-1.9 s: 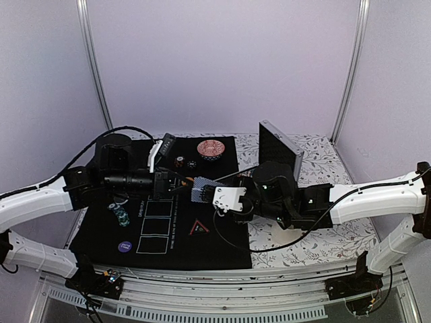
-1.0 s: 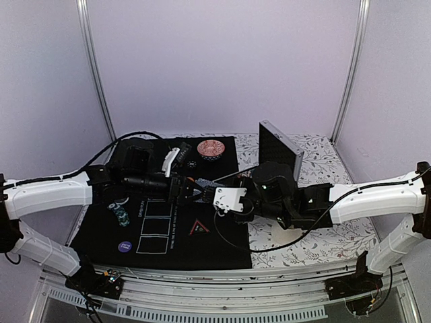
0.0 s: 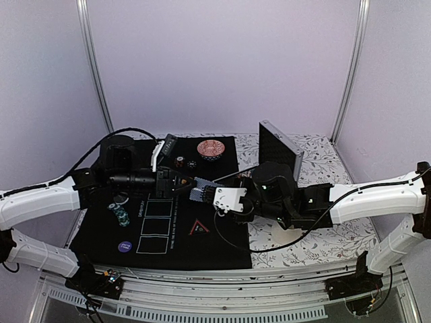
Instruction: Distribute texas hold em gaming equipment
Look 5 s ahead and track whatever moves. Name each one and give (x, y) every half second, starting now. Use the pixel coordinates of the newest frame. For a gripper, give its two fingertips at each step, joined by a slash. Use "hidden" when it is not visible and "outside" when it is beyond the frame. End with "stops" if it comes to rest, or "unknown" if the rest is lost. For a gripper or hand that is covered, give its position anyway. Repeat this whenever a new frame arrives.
deck of blue-backed cards: (213, 192) (213, 192) (218, 192) (223, 185) (227, 184) (227, 184) (227, 184) (227, 184) (228, 185) (227, 187) (225, 188)
blue-backed playing card: (206, 190) (206, 190) (205, 187) (180, 161) (168, 178) (167, 188) (169, 189) (181, 195) (191, 196) stops
left gripper: (197, 182)/(196, 184) (199, 185)/(198, 187) (194, 182)/(193, 184) (168, 157)/(168, 159) (161, 175)/(161, 177) (160, 185)/(160, 187) (162, 186)/(162, 188) (175, 191)/(175, 193) (185, 194)/(184, 196) (195, 187)/(194, 192) (206, 180)/(203, 188)
right gripper: (203, 193)/(207, 199) (203, 193)/(207, 199) (207, 192)/(211, 197) (217, 183)/(219, 189) (221, 182)/(223, 188) (221, 182)/(224, 188) (221, 182)/(224, 189) (221, 182)/(224, 189) (222, 183)/(224, 190) (220, 184)/(223, 191) (218, 185)/(221, 192)

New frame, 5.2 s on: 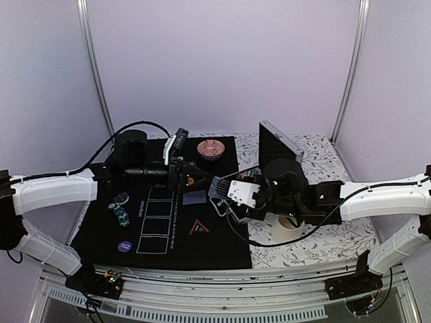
blue-backed playing card: hidden hidden hidden hidden hidden hidden (214, 192) (214, 192) (214, 192) (194, 175) (161, 167)
left gripper: (211, 176)/(208, 186) (220, 180)/(216, 191) (221, 180)/(218, 187) (219, 182)/(216, 190) (218, 185)/(215, 191) (211, 182)/(209, 187) (204, 178)/(201, 186) (205, 185)/(204, 188) (205, 186)/(204, 188) (183, 169)/(182, 172) (150, 165)/(150, 167)

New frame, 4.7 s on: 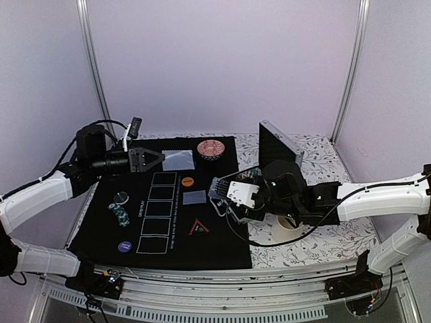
deck of blue-backed cards: (224, 190) (225, 188) (226, 187) (227, 187) (223, 190) (220, 193) (219, 193) stops
blue-backed playing card: (178, 160) (145, 174) (133, 182) (136, 185) stops
left gripper: (165, 156)/(165, 158) (137, 172)/(136, 175) (125, 174)/(122, 179) (123, 166)/(119, 175) (172, 173)/(168, 181) (214, 181)/(211, 187) (213, 189)/(210, 195) (211, 185)/(208, 193) stops
right gripper: (217, 186)/(220, 193) (219, 185)/(221, 192) (220, 184)/(223, 191) (221, 184)/(224, 190) (216, 187)/(219, 193) (211, 189)/(214, 196) (210, 191)/(214, 197) (208, 191)/(211, 197) (207, 189)/(210, 196) stops

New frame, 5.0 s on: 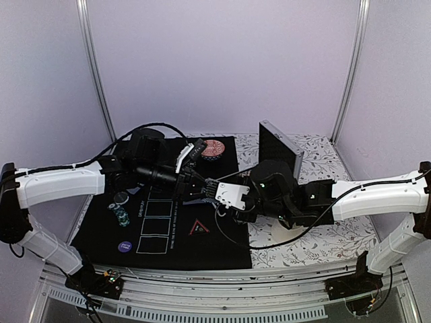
deck of blue-backed cards: (216, 192) (216, 190) (216, 189) (216, 188) (216, 188) (216, 188) (216, 188) (219, 188) (226, 186) stops
blue-backed playing card: hidden hidden hidden hidden hidden (213, 186) (213, 186) (212, 181) (196, 162) (183, 181) (194, 187)
left gripper: (211, 184)/(208, 194) (210, 182)/(207, 193) (208, 180)/(205, 191) (205, 177)/(202, 187) (201, 174)/(198, 183) (197, 170)/(195, 178) (203, 178)/(201, 183) (201, 176)/(200, 179) (181, 159)/(181, 162) (174, 178)/(174, 181) (186, 184)/(185, 187)
right gripper: (205, 188)/(209, 194) (205, 186)/(209, 193) (205, 185)/(209, 191) (206, 184)/(209, 191) (206, 184)/(210, 191) (207, 184)/(210, 191) (207, 184)/(210, 191) (208, 183)/(212, 190) (216, 181)/(219, 187) (219, 180)/(222, 187) (220, 180)/(223, 187)

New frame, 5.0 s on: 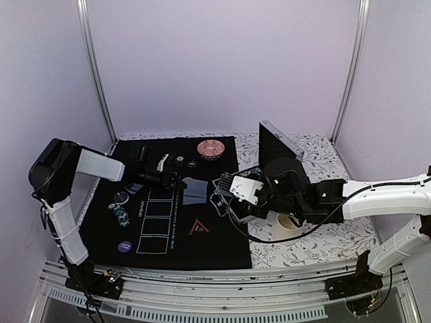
blue-backed playing card: (195, 188) (196, 192) (196, 196) stops
left gripper: (187, 184)/(187, 187) (186, 185)/(184, 191) (185, 186)/(182, 194) (190, 162)/(188, 171) (212, 174)/(209, 185) (221, 176)/(217, 186) (222, 174)/(219, 183) (221, 174)/(218, 182) (226, 177)/(222, 188) (221, 177)/(218, 187) (219, 176)/(216, 186)

